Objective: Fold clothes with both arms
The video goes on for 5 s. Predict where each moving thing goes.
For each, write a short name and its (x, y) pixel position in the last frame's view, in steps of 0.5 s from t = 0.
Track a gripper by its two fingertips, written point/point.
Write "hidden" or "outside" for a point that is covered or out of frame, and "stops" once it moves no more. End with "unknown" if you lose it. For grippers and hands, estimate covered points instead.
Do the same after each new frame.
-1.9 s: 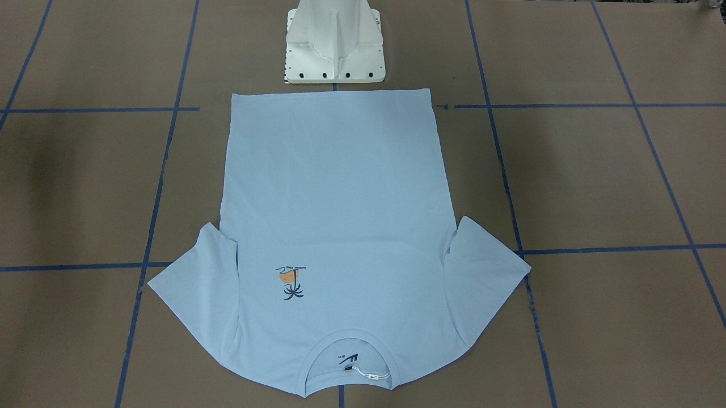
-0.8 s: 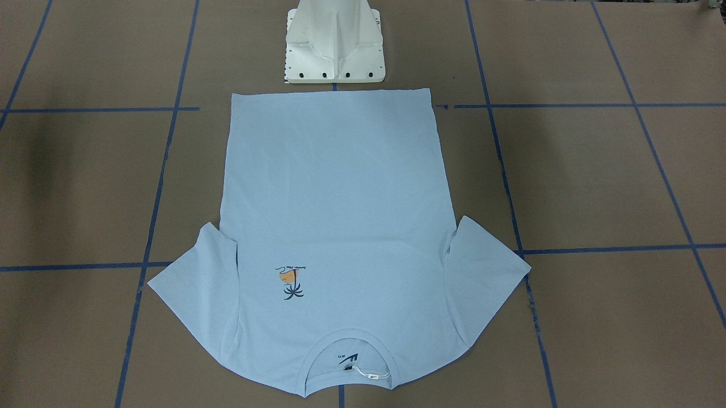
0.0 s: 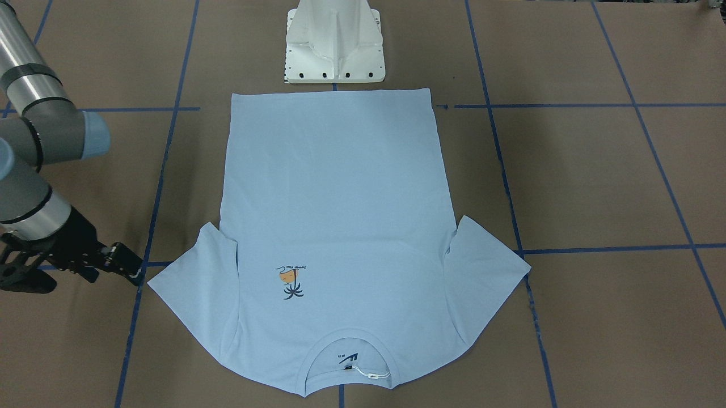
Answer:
robot's left gripper: outside outside outside outside outside outside outside outside (679, 199)/(637, 186) (562, 254)/(524, 251) (551, 273)/(518, 277)
robot's right gripper: (130, 279)/(87, 277) (167, 292)/(130, 287) (169, 296)/(134, 290) (171, 291)/(140, 286) (167, 287)/(155, 285) (176, 278)/(175, 277) (272, 271)/(272, 271) (326, 281)/(310, 276) (350, 264)/(310, 254) (318, 221)/(279, 215) (311, 205)/(272, 202)

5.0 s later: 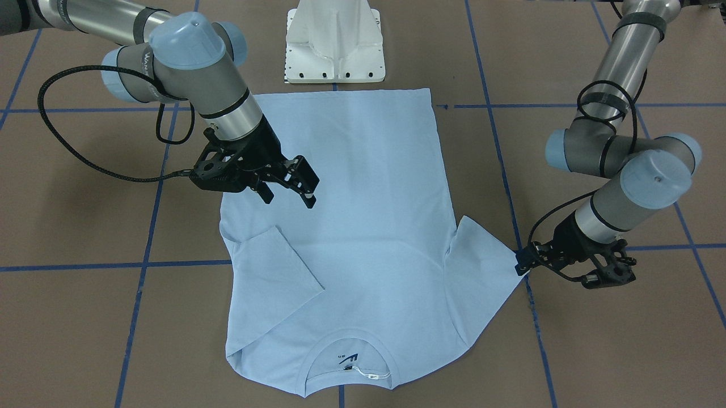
robot's left gripper: (551, 273)/(518, 277) (539, 271)/(510, 274) (524, 271)/(510, 272) (501, 271)/(500, 271) (427, 268)/(426, 268) (399, 263)/(381, 265) (428, 211)/(392, 209) (431, 174)/(398, 169) stops
robot's right gripper: (311, 206)/(272, 202) (310, 205)/(271, 201) (309, 206)/(270, 202) (309, 207)/(270, 202) (308, 206)/(269, 202) (303, 206)/(265, 202) (302, 179)/(266, 171) (268, 120)/(236, 107) (255, 106)/(232, 92) (249, 103)/(230, 92) (241, 104)/(232, 98)

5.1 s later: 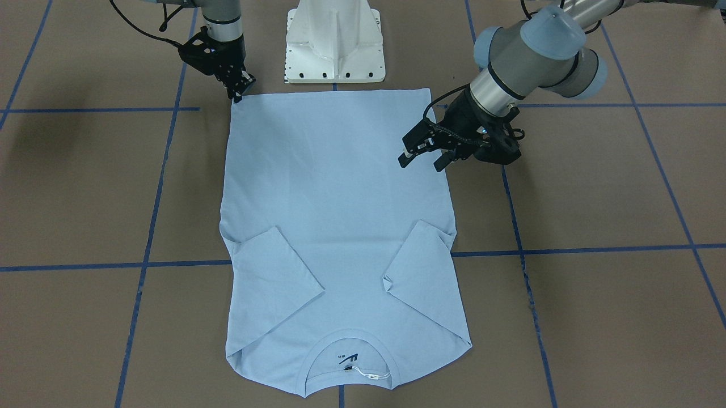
light blue T-shirt: (341, 244) (341, 243) (341, 242) (341, 242) (341, 242) (341, 241) (340, 237) (339, 232) (338, 232) (339, 245) (344, 266)
robot's left gripper: (431, 171)/(398, 166) (418, 147)/(387, 147) (425, 107)/(398, 113) (437, 90)/(413, 100) (433, 88)/(415, 96) (422, 93)/(422, 93) (394, 79)/(393, 79) (390, 63)/(390, 63) (394, 72)/(394, 72) (412, 108)/(412, 108) (449, 167)/(449, 167)
robot's right gripper: (238, 103)/(233, 100) (238, 96)/(238, 95) (242, 92)/(241, 92) (242, 90)/(242, 90) (242, 91)/(241, 91) (241, 92)/(241, 91) (240, 91)/(240, 91) (245, 85)/(244, 85) (239, 91)/(238, 91) (222, 137)/(221, 137) (209, 207)/(208, 206)

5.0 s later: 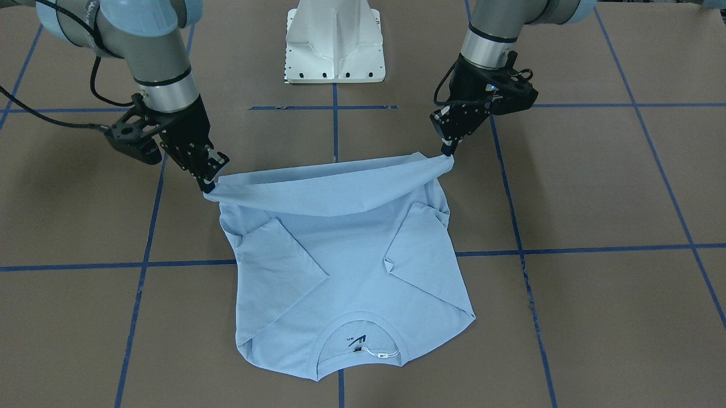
light blue T-shirt: (344, 265) (346, 272) (346, 275) (346, 276) (346, 278) (346, 278) (346, 278) (346, 278) (346, 278) (346, 278) (330, 249)
robot's left gripper: (448, 164)/(448, 164) (468, 224)/(467, 224) (479, 276)/(479, 276) (476, 296)/(475, 296) (493, 304)/(486, 306) (504, 301)/(492, 304) (506, 298)/(491, 303) stops
robot's right gripper: (209, 203)/(208, 202) (221, 279)/(220, 279) (221, 320)/(221, 319) (227, 328)/(226, 328) (228, 331)/(227, 330) (232, 325)/(217, 319) (233, 246)/(213, 235) (226, 218)/(207, 208) (233, 214)/(216, 205) (225, 209)/(223, 208) (216, 190)/(216, 190)

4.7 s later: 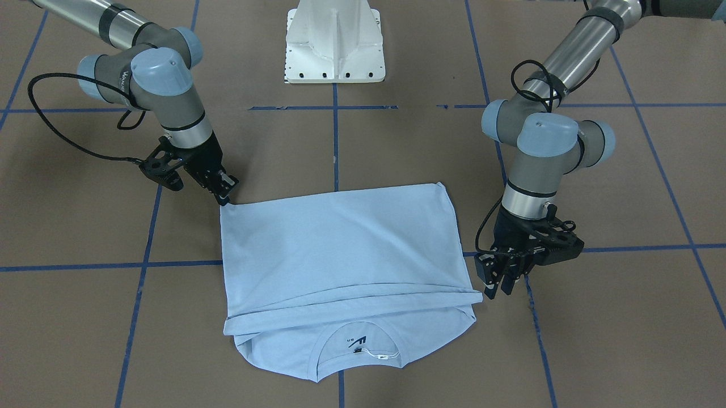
light blue T-shirt: (346, 278) (319, 231) (292, 184) (271, 149) (272, 149) (272, 150) (272, 150) (273, 150) (275, 152) (281, 155) (300, 171)
robot's left gripper: (503, 296)/(488, 300) (499, 294)/(484, 298) (481, 255)/(465, 257) (442, 183)/(421, 183) (407, 151)/(388, 153) (396, 152)/(380, 155) (396, 155)/(380, 157) (392, 153)/(378, 155) (389, 155)/(380, 156) (397, 168)/(397, 168) (410, 198)/(409, 198)
robot's right gripper: (225, 205)/(225, 205) (212, 170)/(212, 170) (221, 77)/(221, 77) (238, 25)/(229, 23) (226, 85)/(200, 74) (212, 127)/(186, 112) (211, 129)/(185, 114) (211, 129)/(185, 114) (211, 129)/(185, 114) (212, 129)/(186, 115) (206, 133)/(180, 118)

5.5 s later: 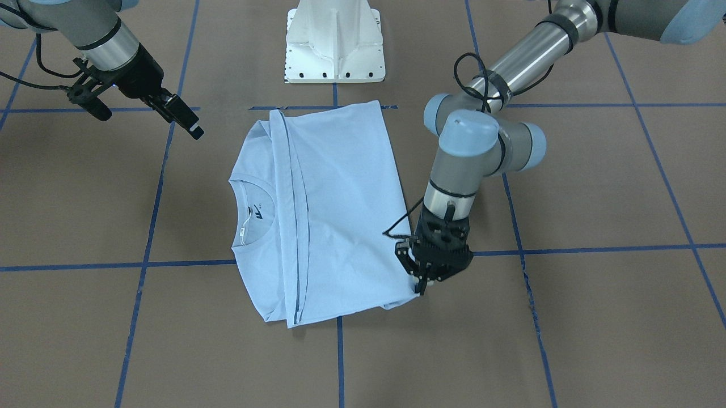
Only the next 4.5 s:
light blue T-shirt: (322, 216) (330, 228) (339, 239) (343, 245) (343, 245) (343, 245) (340, 241) (337, 236) stops
robot's left gripper: (418, 306)/(418, 306) (421, 331)/(413, 330) (446, 258)/(421, 250) (452, 243)/(427, 236) (451, 242)/(426, 236) (450, 242)/(425, 236) (449, 242)/(425, 237) (448, 241)/(423, 236) (448, 240)/(423, 235) (461, 230)/(437, 225)
robot's right gripper: (200, 138)/(175, 123) (218, 147)/(192, 133) (274, 154)/(244, 144) (302, 150)/(272, 140) (297, 147)/(271, 138) (285, 142)/(285, 142) (279, 137)/(279, 137) (270, 132)/(266, 131) (289, 128)/(272, 124) (293, 138)/(279, 139)

